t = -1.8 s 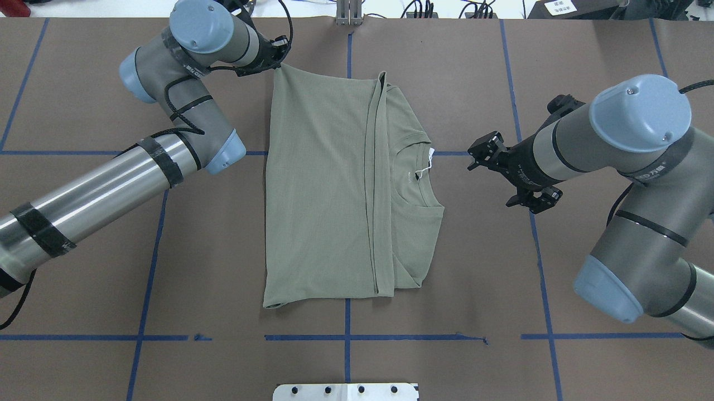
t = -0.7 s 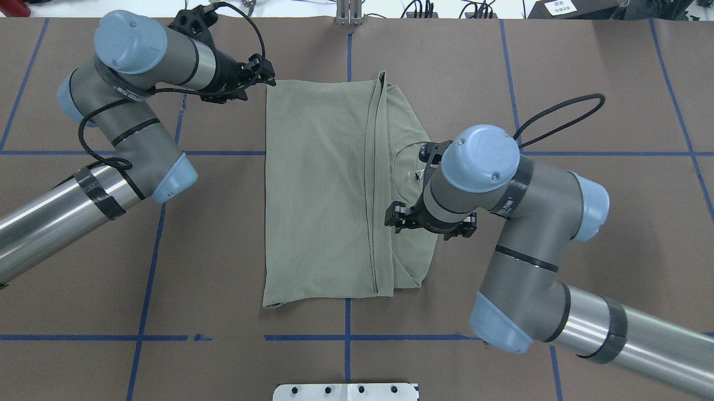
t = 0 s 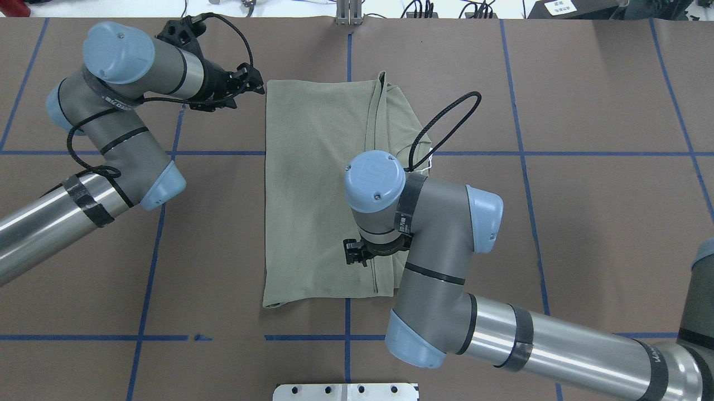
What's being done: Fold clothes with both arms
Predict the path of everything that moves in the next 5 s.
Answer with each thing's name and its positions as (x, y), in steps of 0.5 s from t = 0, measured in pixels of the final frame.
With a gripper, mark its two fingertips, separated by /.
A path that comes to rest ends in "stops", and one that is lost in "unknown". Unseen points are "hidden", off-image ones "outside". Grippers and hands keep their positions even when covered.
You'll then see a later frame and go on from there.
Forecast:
robot's right gripper: (367, 263)/(409, 253) (367, 275)/(408, 260) (371, 284)/(411, 269) (375, 288)/(414, 272) (402, 288)/(440, 270) (455, 294)/(495, 273) (419, 256)/(460, 238) (383, 230)/(417, 221) (385, 229)/(406, 225) (398, 230)/(398, 230) (415, 233)/(415, 233)

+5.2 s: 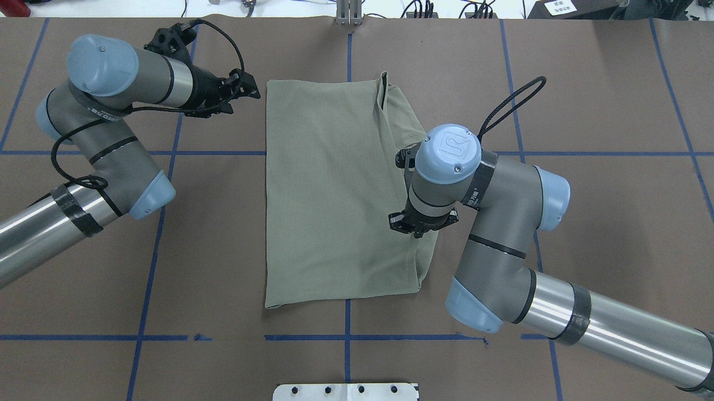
robot's left gripper: (234, 109)/(259, 96) (235, 109)/(260, 96) (235, 109)/(260, 95) (235, 109)/(260, 95) (236, 109)/(261, 95) (236, 109)/(261, 95) (237, 109)/(262, 95) (252, 159)/(276, 141) (260, 260)/(284, 242) (263, 309)/(288, 294) (265, 311)/(288, 299)
robot's right gripper: (421, 238)/(421, 238) (409, 241)/(432, 241) (393, 242)/(435, 254) (390, 256)/(424, 278) (397, 260)/(428, 283) (401, 270)/(428, 291) (411, 281)/(414, 283) (416, 283)/(419, 285) stops

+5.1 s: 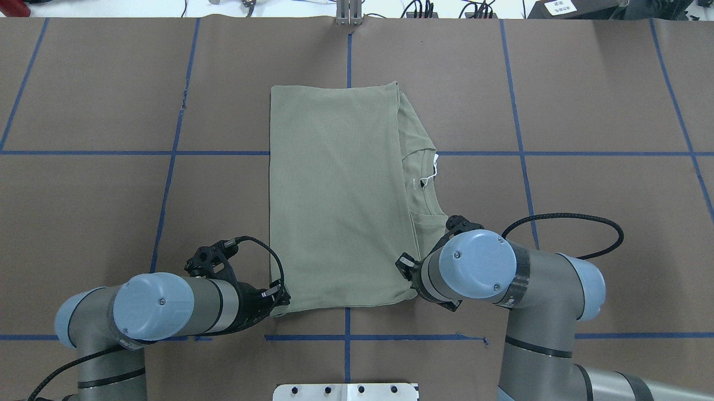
olive green T-shirt: (353, 198) (353, 198) (360, 217) (365, 217) (368, 198) (368, 182) (365, 176) stops
robot's left gripper: (266, 311)/(289, 299) (280, 304)/(280, 304) (278, 308)/(279, 308) (273, 317)/(275, 316) (295, 217)/(296, 216) (292, 154)/(293, 153) (287, 124)/(289, 123) (260, 106)/(287, 93) (197, 75)/(234, 71) (66, 54)/(105, 68) outside/(2, 61)
robot's right gripper: (415, 286)/(418, 288) (415, 286)/(417, 288) (422, 300)/(425, 302) (427, 296)/(429, 299) (429, 209)/(432, 211) (419, 151)/(421, 153) (411, 131)/(414, 134) (428, 89)/(454, 99) (499, 57)/(537, 67) (605, 64)/(646, 69) (685, 111)/outside

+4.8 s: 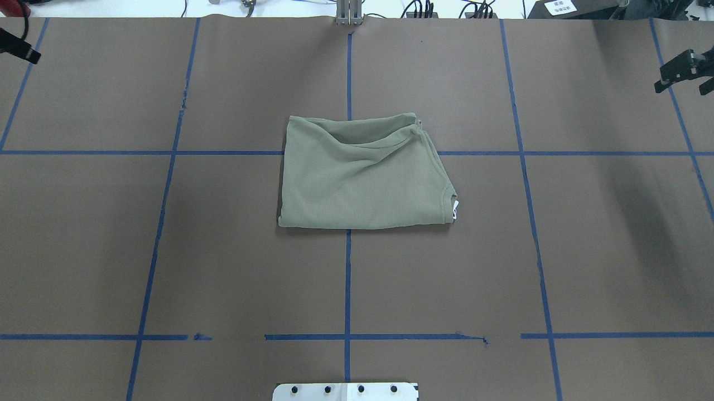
robot's left gripper: outside/(36, 60) outside outside outside outside outside outside outside outside stops
robot's right gripper: (660, 93)/(701, 94) outside outside outside outside outside outside outside outside outside outside

